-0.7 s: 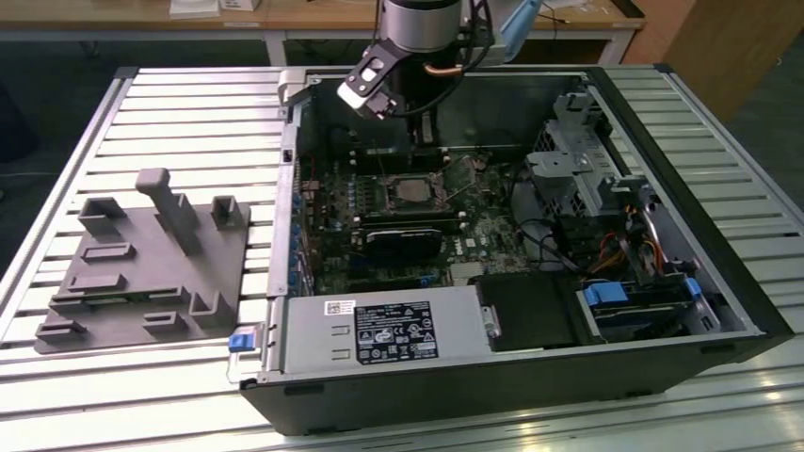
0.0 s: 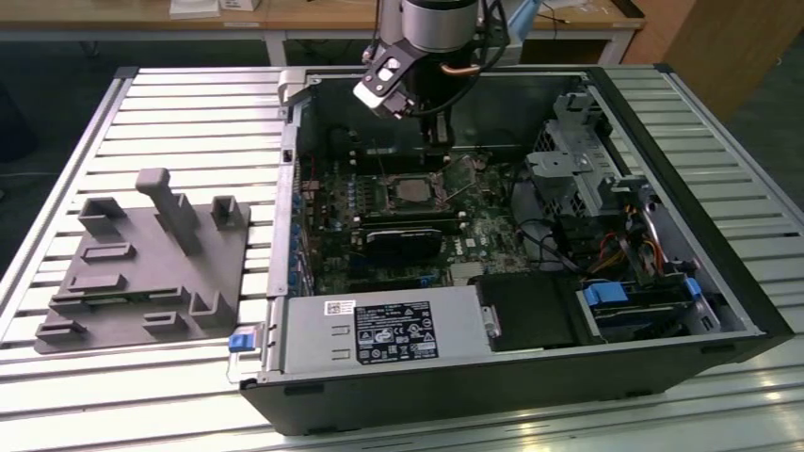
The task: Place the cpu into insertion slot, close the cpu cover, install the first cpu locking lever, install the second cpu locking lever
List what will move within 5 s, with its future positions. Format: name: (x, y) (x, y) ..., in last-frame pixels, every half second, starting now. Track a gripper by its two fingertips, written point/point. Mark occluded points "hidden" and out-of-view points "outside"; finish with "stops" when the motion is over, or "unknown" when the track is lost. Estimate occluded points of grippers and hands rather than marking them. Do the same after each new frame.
gripper: (430, 170)/(430, 169) (442, 169)/(442, 169) (456, 168)/(456, 168) (470, 168)/(470, 167) (480, 167)/(480, 167) (486, 168)/(486, 168) (488, 171)/(488, 171) (488, 176)/(487, 175) stops

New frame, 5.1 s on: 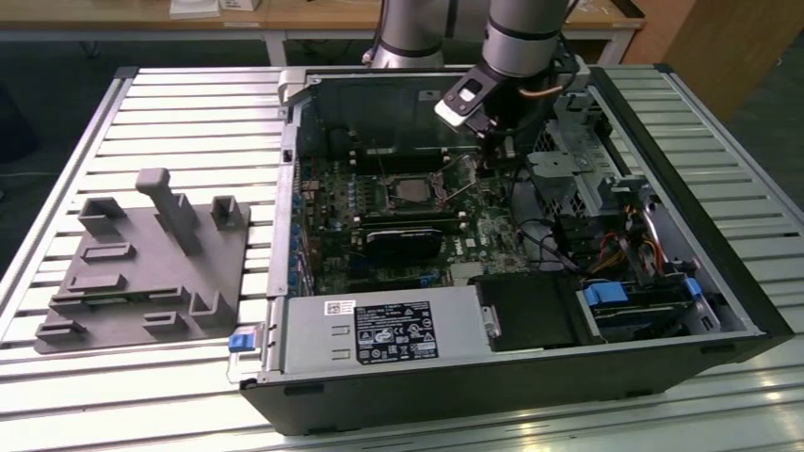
metal cpu socket cover: (457, 178) (456, 178) (456, 177) (454, 176) (448, 174) (439, 173) (427, 177) (418, 182) (414, 189) stops
gripper: (482, 181)/(482, 180) (474, 181)/(474, 181) (473, 181)/(473, 181) (471, 181)/(471, 181) (464, 182)/(464, 181) (455, 182)/(455, 182) (446, 183)/(446, 182) (440, 183)/(439, 183) (436, 183)/(436, 183) (431, 185)/(431, 184) (421, 187)/(421, 187)

